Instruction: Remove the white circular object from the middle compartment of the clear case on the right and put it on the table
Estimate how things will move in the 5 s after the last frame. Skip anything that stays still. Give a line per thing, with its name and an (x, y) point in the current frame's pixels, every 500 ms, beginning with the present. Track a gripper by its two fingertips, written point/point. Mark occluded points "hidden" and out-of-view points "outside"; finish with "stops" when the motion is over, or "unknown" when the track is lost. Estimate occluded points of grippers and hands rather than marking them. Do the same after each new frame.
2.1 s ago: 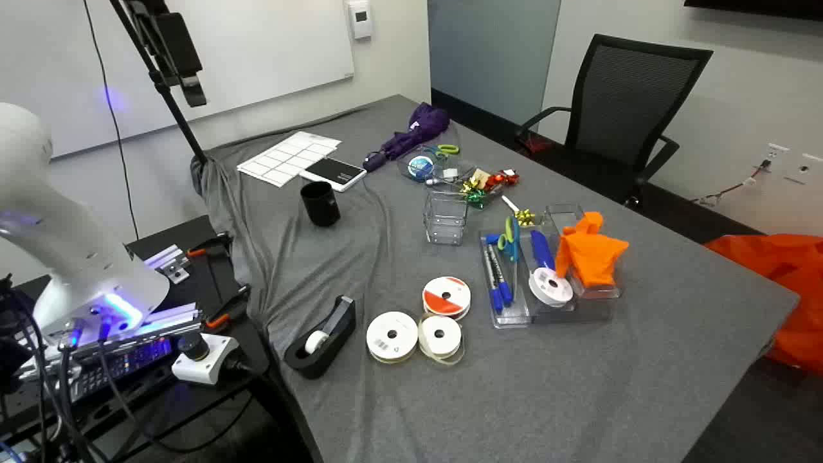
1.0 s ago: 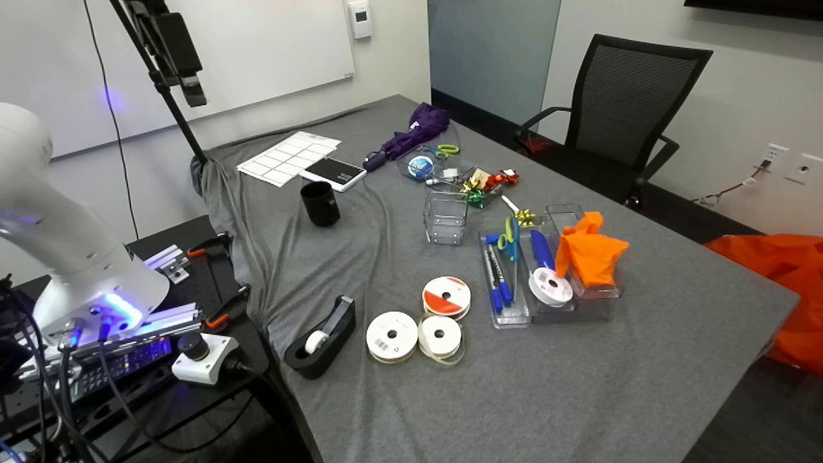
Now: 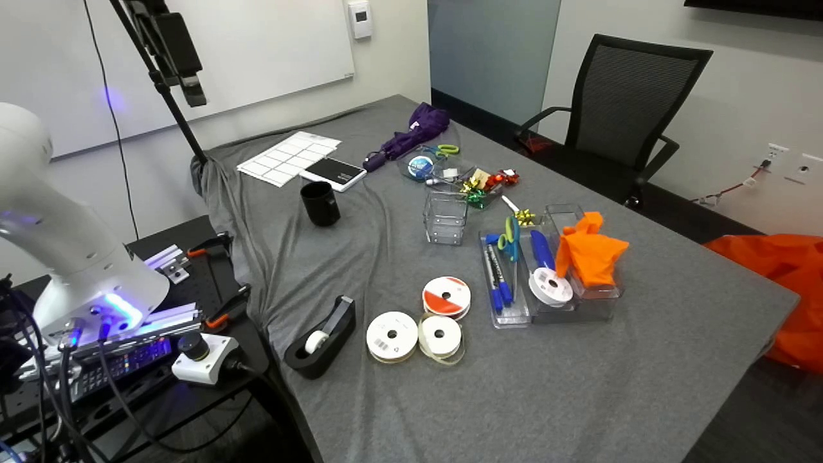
gripper: (199, 101)/(177, 84) (199, 101)/(177, 84) (199, 101)/(177, 84) (199, 101)/(177, 84) (199, 101)/(177, 84) (199, 101)/(177, 84) (206, 100)/(183, 86) (269, 91)/(233, 87) (358, 87)/(301, 93) (397, 84)/(336, 95) (422, 93)/(361, 106)

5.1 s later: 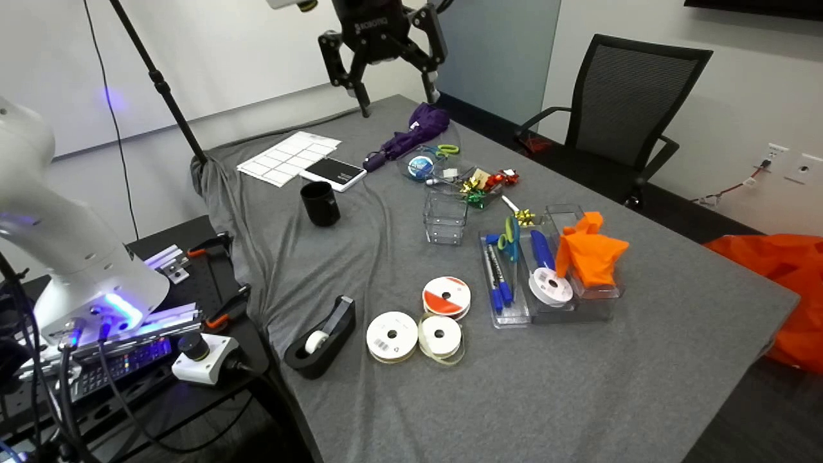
white ribbon spool: (550, 287) (550, 287) (550, 287) (550, 287) (550, 287) (550, 287) (550, 287) (550, 287) (556, 286) (565, 285) (567, 275)
gripper: (430, 99)/(370, 112) (490, 148)/(434, 166) (526, 170)/(479, 195) (572, 152)/(526, 186) (572, 151)/(526, 185) (576, 197)/(534, 228) (555, 253)/(519, 277) (564, 266)/(526, 288) (564, 277)/(540, 289) (562, 280)/(553, 285) (564, 270)/(554, 275)

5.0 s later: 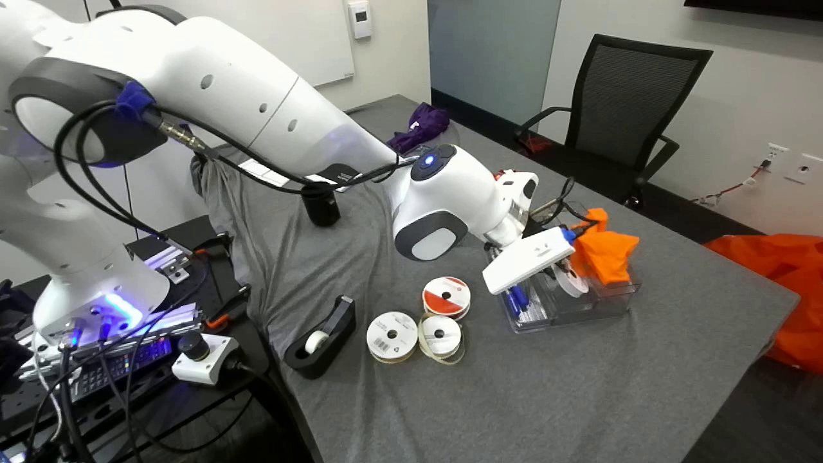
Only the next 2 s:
gripper: (564, 270)/(554, 275) (552, 236)/(542, 242) (507, 215)/(499, 222) (468, 202)/(462, 210) (450, 204)/(448, 213)

